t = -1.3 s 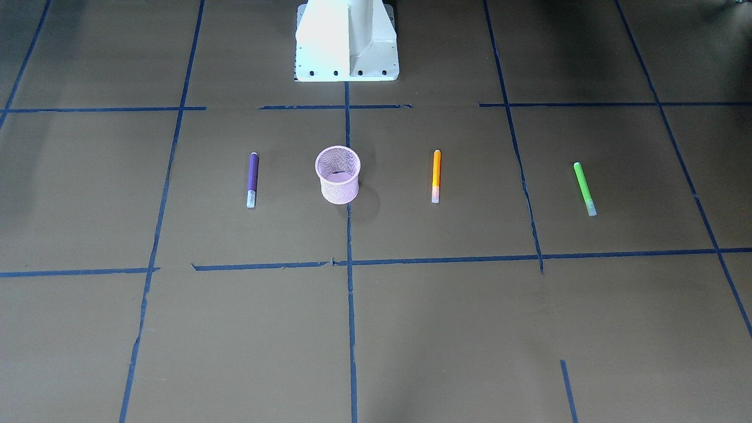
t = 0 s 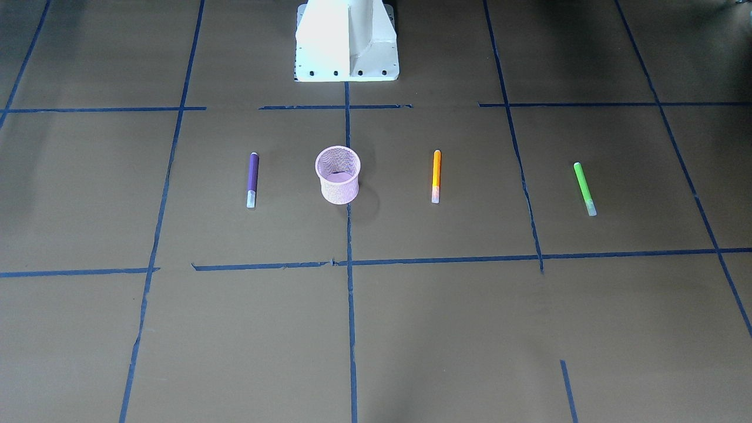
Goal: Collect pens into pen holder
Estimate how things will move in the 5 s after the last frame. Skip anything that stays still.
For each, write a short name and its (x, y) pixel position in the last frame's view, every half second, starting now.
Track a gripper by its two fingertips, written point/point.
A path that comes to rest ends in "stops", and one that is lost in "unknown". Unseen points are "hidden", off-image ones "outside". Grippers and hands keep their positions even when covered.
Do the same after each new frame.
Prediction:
robot's left gripper: outside (741, 171)/(694, 160) (663, 181)/(622, 179) (627, 191)/(588, 192) (609, 195)/(572, 196) (607, 196)/(574, 196) (609, 196)/(577, 198) (606, 197)/(578, 198) (602, 197)/(575, 198) (601, 197)/(575, 197) (593, 195)/(571, 196)

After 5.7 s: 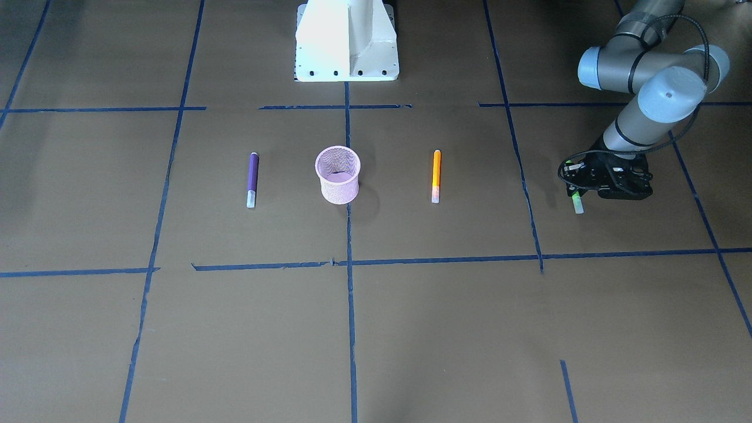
green pen: (573, 187) (513, 180) (452, 173) (392, 166) (371, 170) (351, 174) (337, 177) stops
robot's left gripper: (577, 194)/(571, 193) (552, 200)/(544, 199) (487, 195)/(478, 193) (400, 175)/(391, 174) (358, 183)/(349, 183) (344, 177)/(336, 176) (352, 164)/(318, 162) (375, 149)/(331, 147) (439, 151)/(394, 151) (479, 146)/(433, 141) (481, 143)/(435, 138)

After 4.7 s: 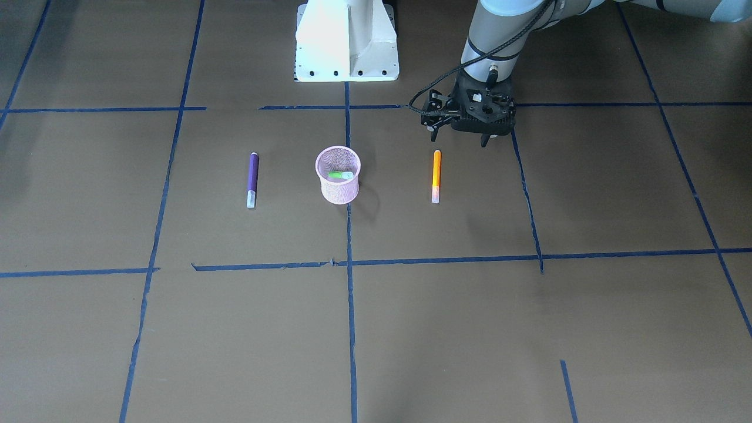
yellow pen: hidden hidden hidden hidden hidden hidden hidden hidden hidden (130, 199) (207, 183)
robot's right gripper: outside outside outside outside outside outside outside outside outside (122, 204)/(112, 210) (247, 197)/(238, 202)

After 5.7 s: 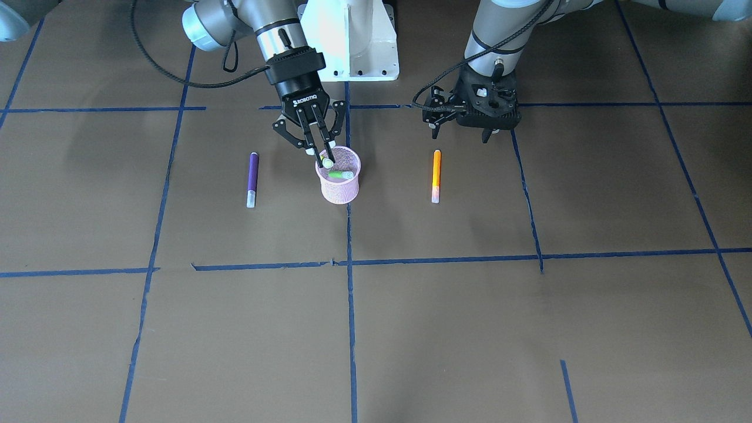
yellow pen: (325, 160) (332, 164) (339, 171) stops
robot's left gripper: (481, 141)/(435, 137) (483, 143)/(437, 139) (483, 143)/(437, 139) (482, 143)/(436, 140) (476, 162)/(432, 159) (464, 182)/(427, 180) (456, 195)/(424, 192) (446, 189)/(421, 187) (445, 188)/(422, 186) (441, 188)/(429, 187) (439, 188)/(431, 187)
robot's right gripper: (332, 166)/(324, 169) (338, 168)/(330, 170) (355, 159)/(325, 170) (337, 170)/(292, 186) (285, 181)/(235, 193) (218, 180)/(165, 192) (205, 178)/(152, 190) stops

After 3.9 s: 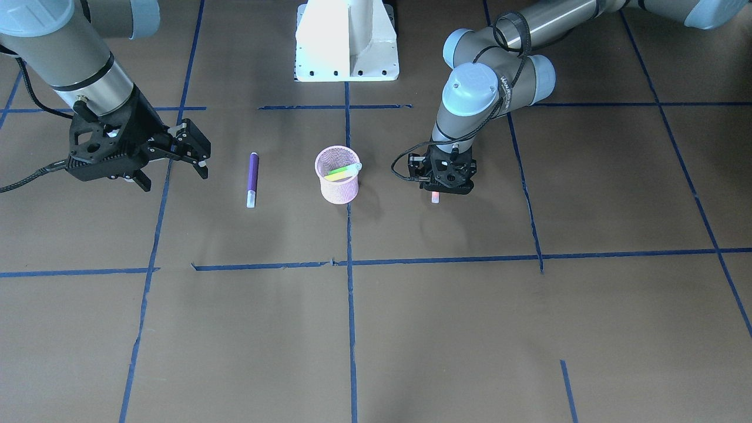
orange pen: (436, 176) (435, 175) (434, 175) (432, 174) (419, 173) (388, 168) (357, 163) (334, 161) (333, 167) (333, 173) (333, 175)
robot's left gripper: (445, 188)/(422, 186) (440, 188)/(429, 187) (440, 188)/(430, 187) (436, 186)/(429, 185) (417, 181)/(409, 180) (383, 177)/(374, 175) (352, 170)/(344, 168) (333, 174)/(325, 172) (333, 185)/(325, 183) (338, 186)/(318, 182) (350, 173)/(305, 161)

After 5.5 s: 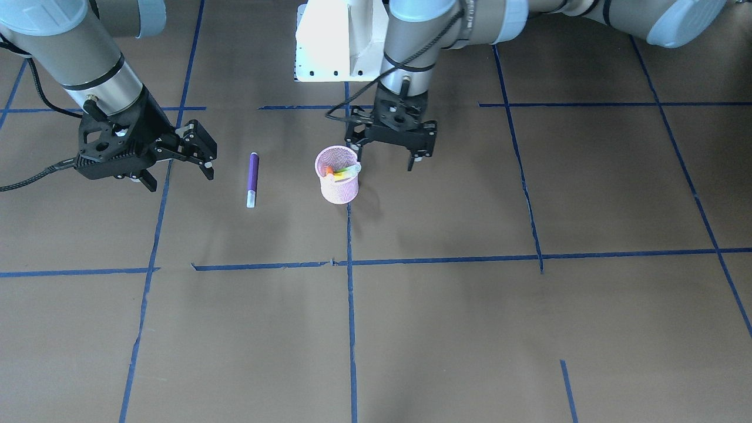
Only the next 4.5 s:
purple pen: (251, 180) (251, 180) (251, 180) (251, 180) (251, 180) (254, 180) (256, 180) (259, 179) (263, 178) (268, 176)
robot's left gripper: (397, 170)/(351, 161) (467, 176)/(420, 171) (489, 178)/(443, 174) (487, 171)/(440, 165) (487, 165)/(440, 159) stops
robot's right gripper: (211, 178)/(158, 190) (221, 179)/(171, 182) (252, 169)/(207, 169) (267, 165)/(228, 165) (261, 182)/(228, 183) (265, 194)/(240, 195) (265, 192)/(247, 193) (262, 191)/(254, 191) (270, 183)/(262, 184) (271, 184)/(262, 185)

